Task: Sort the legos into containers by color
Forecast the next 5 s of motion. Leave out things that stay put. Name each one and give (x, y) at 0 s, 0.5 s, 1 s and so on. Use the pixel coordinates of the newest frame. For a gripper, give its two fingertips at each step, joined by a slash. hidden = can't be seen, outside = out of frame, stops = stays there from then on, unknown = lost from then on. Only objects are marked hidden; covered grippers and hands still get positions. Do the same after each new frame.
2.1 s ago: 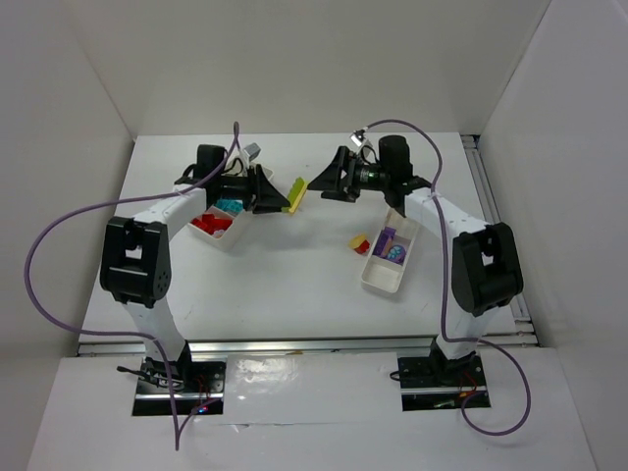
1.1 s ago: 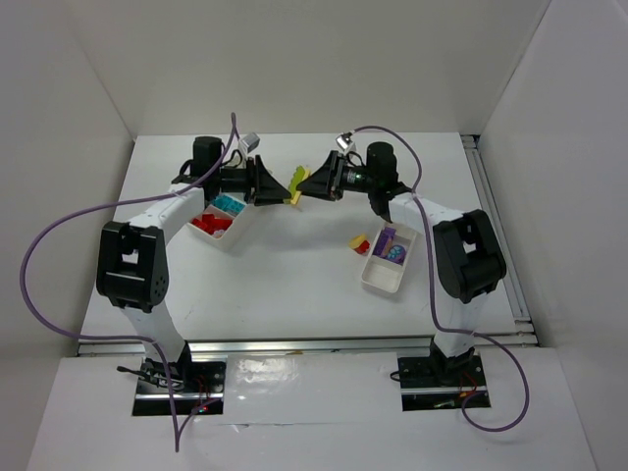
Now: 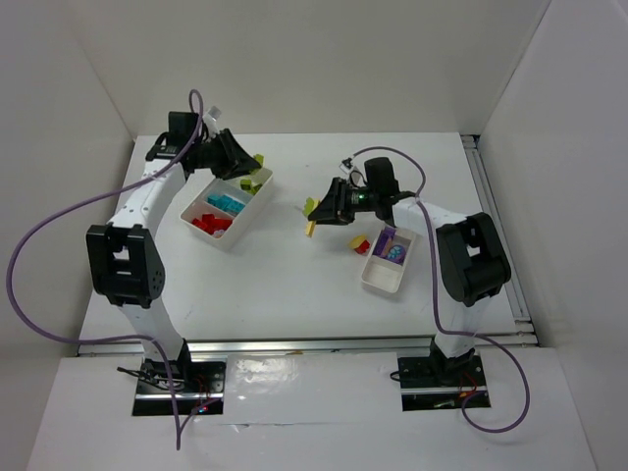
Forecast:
lime green lego brick: (256, 163) (249, 175) (244, 183) hidden (244, 183) (244, 183) (244, 183) hidden (244, 183) stops
lime green lego brick: (309, 206) (311, 208) (310, 211) (306, 211) (306, 209) (306, 209) (300, 205) (271, 189) (252, 181) stops
long yellow lego plate: (313, 218) (315, 220) (315, 222) (313, 221) (313, 220) (313, 220) (314, 221) (321, 220) (335, 215) (364, 219) (389, 246)
robot's left gripper: (252, 172)/(258, 167) (242, 178)/(251, 172) (249, 187)/(270, 179) (289, 208)/(299, 204) (301, 210)/(306, 209) (305, 212)/(310, 211) (308, 213)/(309, 213) (270, 193)/(273, 191) (243, 175)/(250, 171) (239, 185)/(261, 173) (247, 170)/(271, 160)
robot's right gripper: (309, 218)/(314, 221) (311, 221)/(317, 224) (311, 223)/(317, 225) (310, 220)/(313, 220) (310, 221)/(313, 222) (310, 222)/(313, 222) (310, 222)/(313, 222) (318, 221)/(323, 223) (324, 211)/(330, 213) (367, 214)/(376, 217) (393, 255)/(404, 259)

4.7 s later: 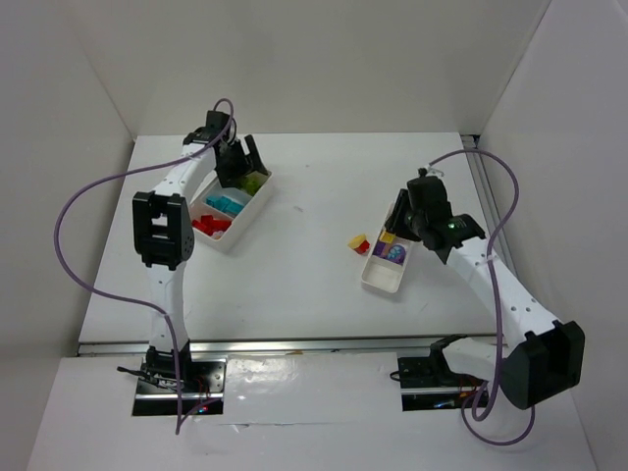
long yellow lego plate: (391, 229) (388, 262) hidden (379, 278) stops
robot's left gripper: (242, 185)/(266, 173) (254, 162)/(278, 152) (261, 164)/(285, 156) (261, 166)/(285, 158) (262, 167)/(286, 159) (296, 178)/(317, 175) (278, 182)/(300, 178) (267, 174)/(289, 169) stops
robot's right gripper: (388, 224)/(399, 228) (390, 264)/(401, 268) (382, 273)/(394, 274) (368, 277)/(394, 275) (372, 252)/(388, 255) (369, 222)/(382, 225) (346, 234)/(367, 229) (350, 246)/(367, 240) (350, 248)/(369, 241) (350, 244)/(364, 238) (350, 240)/(361, 236)

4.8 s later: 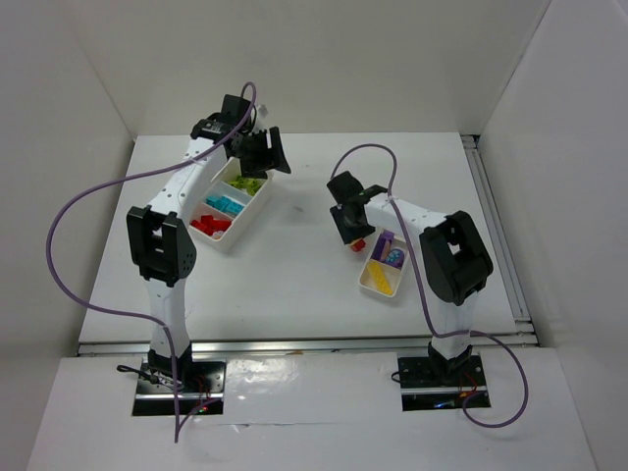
rounded yellow lego piece: (354, 239) (348, 220) (343, 201) (337, 184) (334, 184) (333, 185) (355, 180) (369, 195) (383, 221) (385, 252) (389, 273)
small red lego brick: (358, 245) (350, 227) (342, 209) (335, 193) (333, 194) (333, 195) (285, 203) (217, 200) (201, 216) stops
robot's left gripper: (267, 176)/(289, 171) (276, 180)/(296, 176) (306, 206)/(316, 201) (322, 203)/(330, 200) (328, 195)/(332, 193) (327, 195)/(329, 194) (300, 210)/(303, 208) (205, 196)/(214, 191) (191, 218)/(200, 213) (192, 217)/(219, 205) (203, 198)/(231, 186)
robot's right gripper: (350, 241)/(362, 236) (351, 216)/(362, 216) (345, 192)/(351, 196) (339, 183)/(342, 188) (335, 183)/(338, 188) (336, 182)/(339, 187) (358, 176)/(364, 181) (366, 190)/(374, 195) (387, 218)/(399, 221) (384, 249)/(396, 252) (380, 271)/(395, 274)

